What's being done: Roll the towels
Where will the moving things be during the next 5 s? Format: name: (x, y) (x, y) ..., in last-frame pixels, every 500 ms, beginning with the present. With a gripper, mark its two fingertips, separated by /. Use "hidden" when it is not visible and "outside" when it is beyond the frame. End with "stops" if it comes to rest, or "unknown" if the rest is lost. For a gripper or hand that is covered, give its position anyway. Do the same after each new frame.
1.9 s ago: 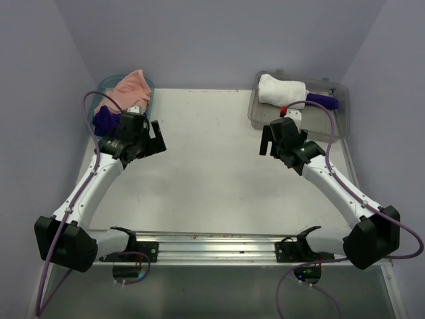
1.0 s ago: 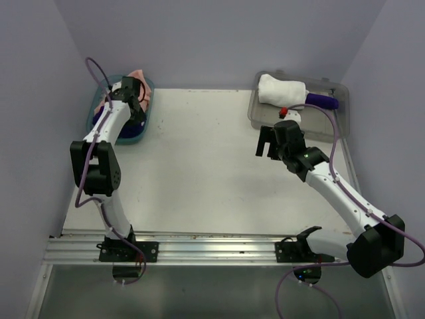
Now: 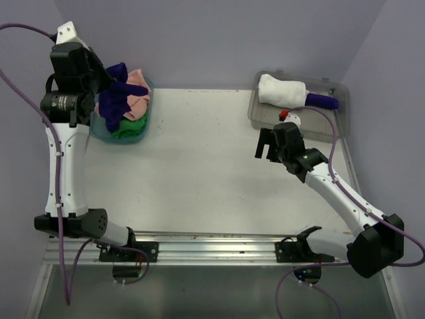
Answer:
purple towel: (119, 96) (180, 139) (171, 123) (144, 94) (151, 103) (191, 162) (200, 171) (200, 171) (196, 164) (211, 158) (226, 154)
pink towel: (127, 95) (123, 98) (120, 103) (119, 106) stops
green towel: (129, 126) hidden hidden hidden (147, 118) stops
robot's left gripper: (109, 73)/(109, 73) (188, 128)/(188, 128) (146, 54)/(146, 54) (125, 43)/(125, 43) (124, 42)/(124, 42) (207, 115)/(212, 114) (170, 142)/(187, 137) (155, 196)/(171, 189) (165, 183)/(165, 183) (147, 106)/(147, 106) (156, 171)/(173, 167)
robot's right gripper: (258, 150)/(282, 153) (263, 149)/(286, 153) (263, 149)/(286, 153) (263, 148)/(286, 152) (262, 148)/(286, 152) (263, 150)/(287, 154) (247, 159)/(270, 158) (226, 167)/(243, 168) (228, 158)/(228, 158) (253, 102)/(253, 102) (267, 160)/(287, 164)

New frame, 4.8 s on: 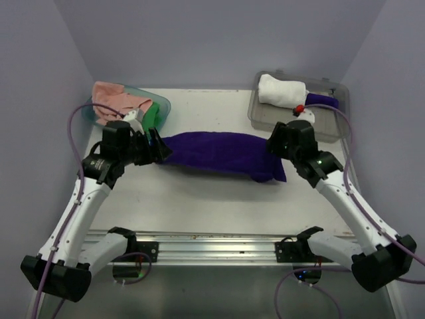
purple towel: (224, 154) (228, 154) (228, 154) (228, 154) (225, 155) (219, 159) (216, 160) (216, 156) (221, 141) (209, 161) (203, 167)
robot's left gripper: (156, 155)/(172, 151) (155, 160)/(168, 157) (160, 162)/(170, 159) (167, 159)/(172, 157) (161, 150)/(161, 150) (148, 172)/(148, 172) (143, 171)/(143, 171) (147, 168)/(147, 168) (127, 117)/(127, 117) (142, 186)/(142, 186) (140, 183)/(140, 183)
robot's right gripper: (268, 142)/(280, 145) (264, 157)/(283, 162) (261, 162)/(280, 166) (260, 163)/(280, 167) (262, 166)/(282, 170) (273, 181)/(291, 188) (273, 182)/(285, 187) (282, 174)/(282, 174) (320, 128)/(320, 128) (300, 173)/(316, 184) (280, 167)/(292, 175)

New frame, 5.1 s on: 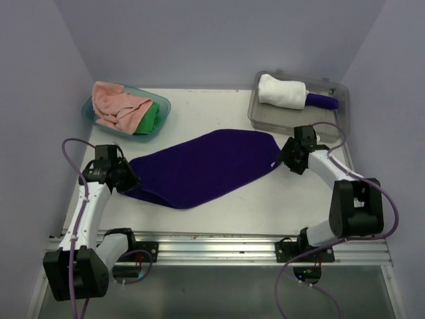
purple towel: (202, 168) (206, 164) (209, 159) (216, 170) (223, 181) (224, 184) (222, 182) (222, 177) (222, 175) (222, 181) (222, 183)
robot's left gripper: (140, 183)/(140, 183) (140, 182)/(140, 182) (135, 161)/(135, 161) (109, 114)/(109, 114) (101, 129)/(101, 129) (138, 161)/(138, 161) (138, 156)/(138, 156) (138, 146)/(138, 146) (138, 149)/(138, 149) (145, 175)/(145, 175) (142, 179)/(142, 179)
robot's right gripper: (278, 162)/(291, 169) (279, 161)/(284, 164) (291, 147)/(291, 147) (345, 112)/(345, 112) (357, 136)/(357, 136) (306, 141)/(306, 141) (297, 139)/(297, 139) (299, 135)/(299, 135) (300, 142)/(300, 142) (306, 169)/(306, 169) (310, 173)/(310, 173)

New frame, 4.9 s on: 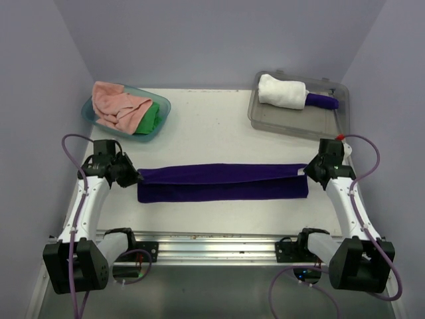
purple towel: (222, 183) (222, 185) (222, 185) (222, 186) (221, 186) (214, 186) (207, 189) (209, 189) (223, 188) (237, 182) (226, 183)
robot's left gripper: (142, 178)/(142, 178) (136, 184)/(136, 184) (139, 191)/(140, 191) (135, 181)/(144, 173) (157, 182)/(166, 177) (144, 184)/(152, 178) (133, 175)/(142, 168) (133, 176)/(142, 169) (158, 187)/(167, 183) (185, 186)/(194, 184) (164, 173)/(174, 169)
robot's right gripper: (310, 172)/(310, 172) (310, 184)/(310, 184) (309, 188)/(309, 188) (305, 181)/(310, 185) (296, 180)/(297, 181) (274, 181)/(277, 183) (283, 180)/(294, 186) (288, 191)/(288, 192) (308, 181)/(308, 181) (319, 153)/(319, 153) (256, 154)/(256, 154)

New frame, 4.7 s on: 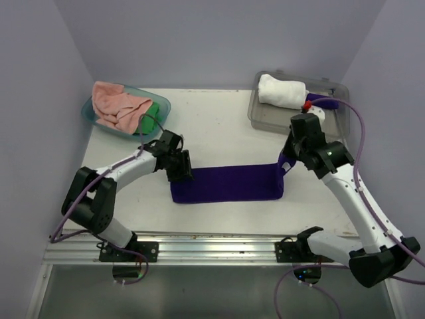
purple towel: (230, 182) (222, 184) (217, 185) (213, 186) (211, 186) stops
robot's left gripper: (184, 180)/(194, 178) (160, 188)/(169, 185) (165, 189)/(174, 186) (168, 188)/(175, 185) (168, 188)/(175, 185) (164, 189)/(172, 185) (170, 177)/(184, 174) (175, 183)/(185, 181) (182, 184)/(182, 184) (183, 167)/(183, 167) (170, 188)/(170, 188)
robot's right gripper: (288, 148)/(288, 148) (231, 160)/(231, 160) (199, 169)/(200, 169) (187, 173)/(188, 173) (182, 179)/(182, 179) (182, 173)/(193, 169) (239, 166)/(247, 166) (241, 166)/(251, 166) (246, 173)/(258, 175) (251, 173)/(251, 173) (248, 172)/(257, 173)

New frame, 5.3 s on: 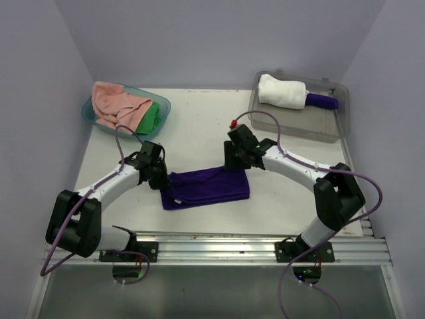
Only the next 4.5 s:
robot's left gripper: (170, 186)/(170, 186) (170, 185)/(170, 185) (170, 185)/(170, 185) (180, 174)/(180, 174) (178, 165)/(178, 165) (173, 179)/(173, 179) (174, 176)/(174, 176) (172, 183)/(172, 183) (168, 182)/(169, 182) (168, 172)/(176, 169)
robot's right gripper: (226, 167)/(236, 166) (214, 168)/(225, 167) (222, 168)/(223, 168) (240, 168)/(240, 168) (234, 163)/(248, 163) (243, 180)/(257, 182) (249, 179)/(249, 179) (244, 175)/(258, 178) (247, 169)/(257, 171) (240, 167)/(245, 168)

